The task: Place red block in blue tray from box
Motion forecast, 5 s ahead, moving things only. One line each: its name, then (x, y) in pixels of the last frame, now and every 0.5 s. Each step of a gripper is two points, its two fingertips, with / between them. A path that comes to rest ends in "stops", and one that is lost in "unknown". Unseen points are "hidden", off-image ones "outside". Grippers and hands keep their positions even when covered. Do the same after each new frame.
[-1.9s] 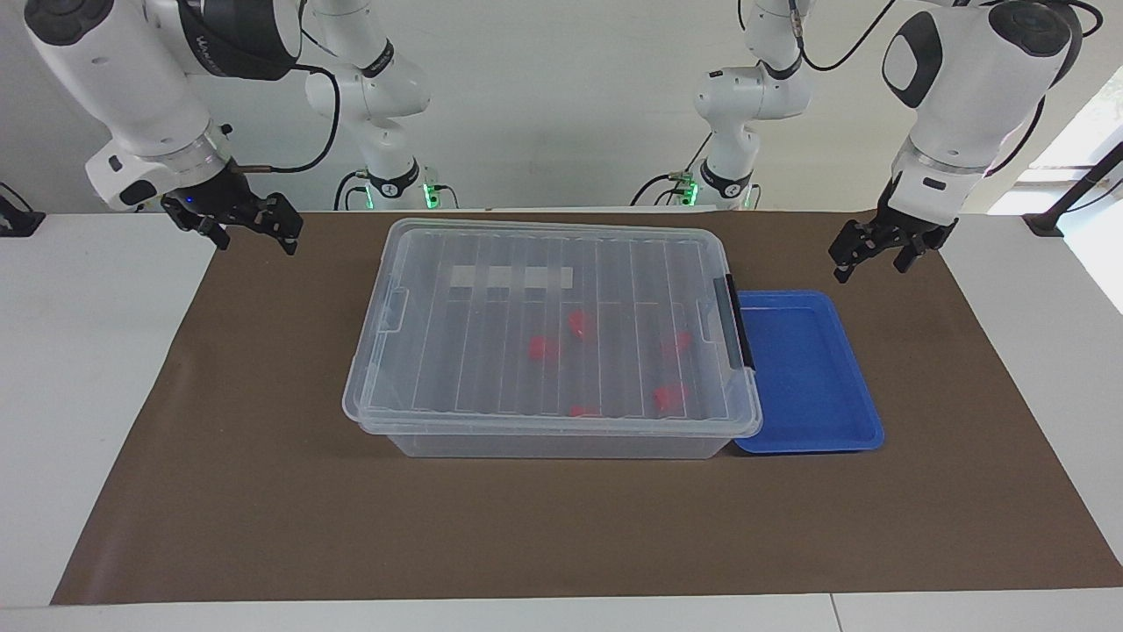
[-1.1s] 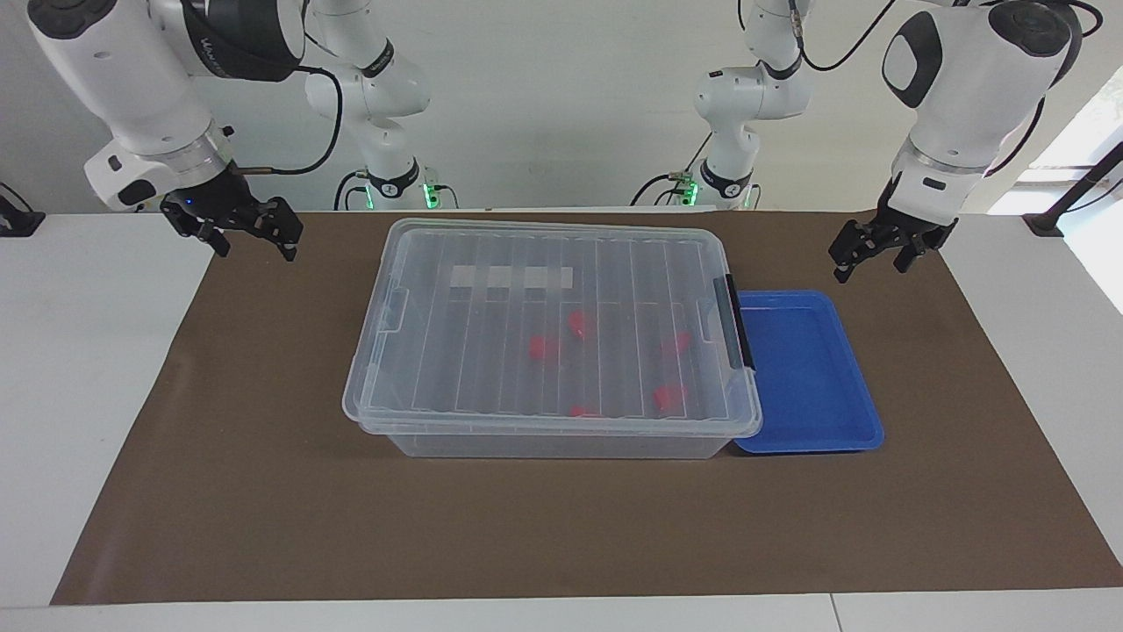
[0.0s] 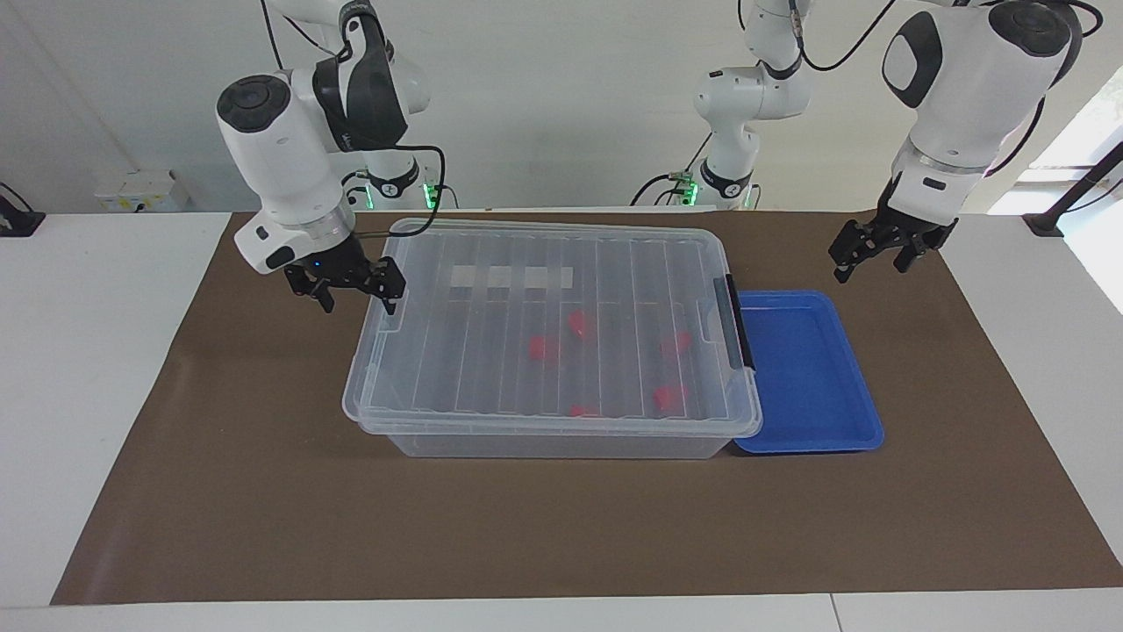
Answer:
clear plastic box lid: (553, 323) (553, 323) (553, 323) (518, 321) (493, 320) (469, 319) (447, 317) (423, 316) stops
robot's left gripper: (846, 275)/(902, 264) (846, 275)/(902, 264) (846, 275)/(902, 264) (846, 275)/(901, 264) (842, 273)/(898, 262) (803, 281)/(860, 274) (734, 288)/(790, 282) (660, 297)/(712, 294) (644, 313)/(692, 313) (641, 319)/(688, 336) (645, 315)/(687, 338)
robot's right gripper: (335, 309)/(391, 311) (336, 310)/(391, 311) (325, 311)/(379, 311) (284, 314)/(340, 312) (258, 316)/(314, 313) (237, 315)/(294, 312) (207, 313)/(265, 308) (191, 311)/(250, 305) (188, 310)/(247, 304) (180, 304)/(241, 297) (186, 282)/(250, 274)

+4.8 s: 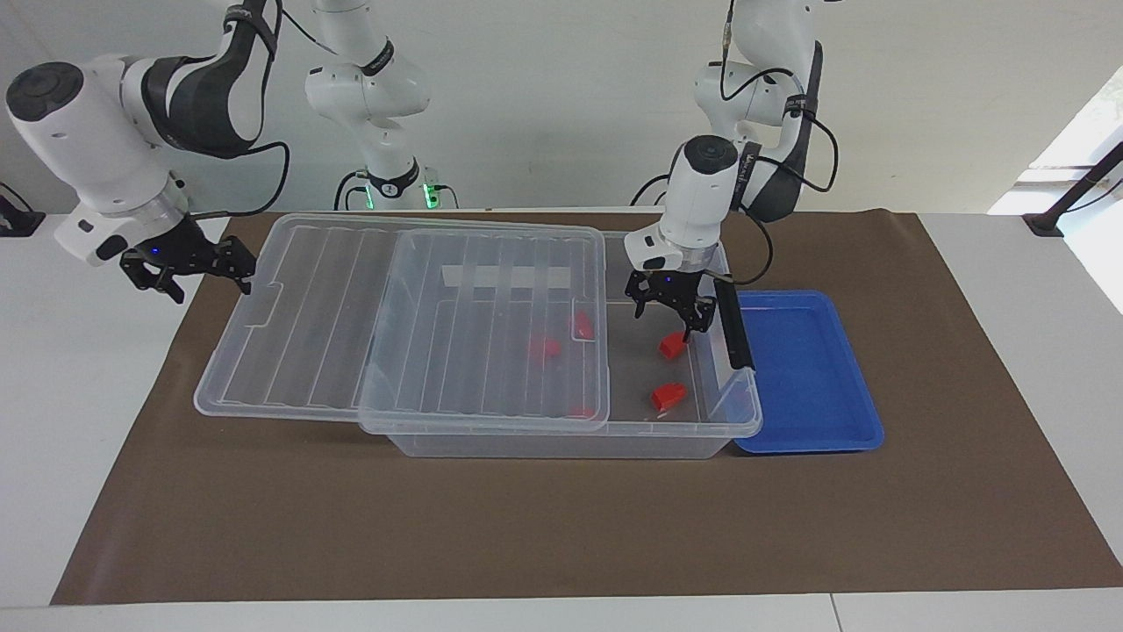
red block: (674, 344) (672, 344) (672, 346) (671, 346) (668, 344) (662, 340) (661, 334) (670, 317) (736, 290) (803, 279) (827, 344)
robot's left gripper: (644, 317)/(687, 339) (647, 318)/(685, 344) (649, 321)/(682, 350) (650, 322)/(682, 351) (649, 322)/(680, 351) (655, 335)/(666, 347) (657, 334)/(669, 345) (668, 314)/(685, 322) (721, 275)/(741, 281) (801, 289)/(823, 291) (814, 355)/(832, 355)
robot's right gripper: (182, 293)/(245, 285) (205, 262)/(268, 254) (211, 256)/(274, 251) (219, 252)/(281, 248) stops

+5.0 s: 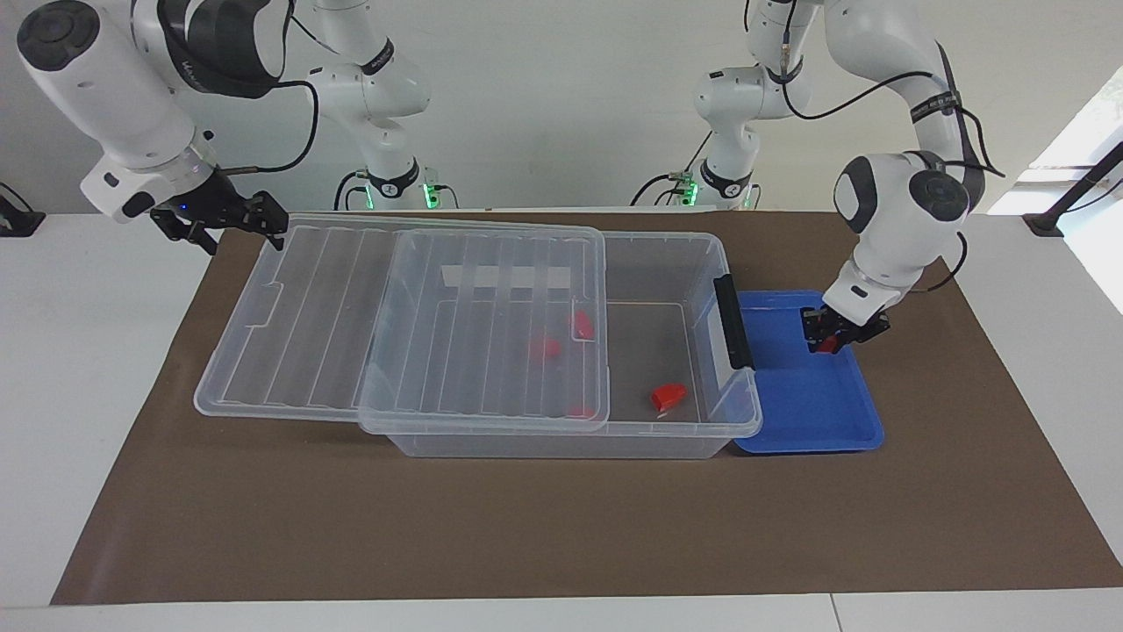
clear plastic box lid: (419, 316) (419, 316) (419, 316) (419, 316) (419, 316) (419, 316) (419, 316) (419, 316) (419, 316) (428, 317) (448, 318)
red block: (828, 342) (802, 368) (795, 370) stops
robot's left gripper: (815, 352)/(833, 353) (792, 380)/(808, 378) (785, 380)/(825, 375) (816, 328)/(866, 323) (838, 282)/(892, 278) (841, 270)/(896, 265) (838, 265)/(892, 261) (850, 265)/(904, 259) stops
robot's right gripper: (215, 248)/(277, 244) (214, 248)/(277, 244) (214, 248)/(277, 244) (214, 248)/(277, 244) (214, 248)/(276, 244) (198, 268)/(248, 267) (213, 279)/(214, 279) (215, 274)/(216, 274) (227, 291)/(228, 291) (242, 295)/(243, 295) (262, 298)/(263, 298)

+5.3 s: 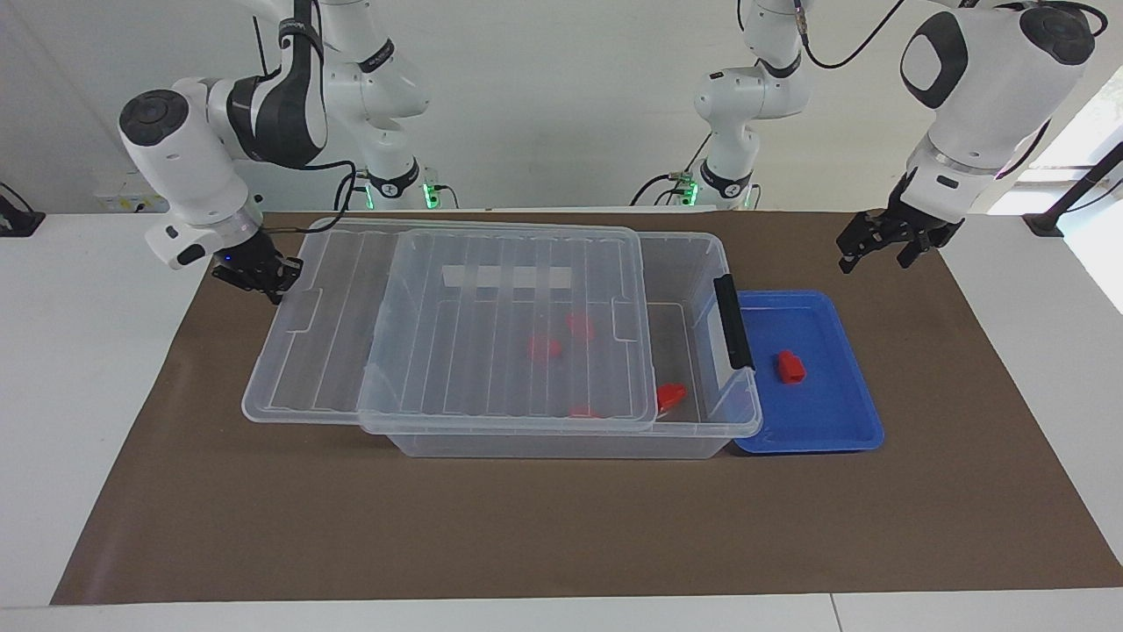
clear plastic box lid: (463, 318) (489, 320) (513, 320) (527, 321) (532, 321) (544, 322) stops
robot's right gripper: (281, 300)/(281, 300) (306, 303)/(307, 303) (329, 309)/(329, 309) (345, 309)/(345, 309) (348, 309)/(348, 309) (359, 308)/(359, 308) (364, 307)/(364, 307) (355, 292)/(355, 292) (288, 248)/(289, 248) (272, 244)/(297, 247) (239, 239)/(300, 247)

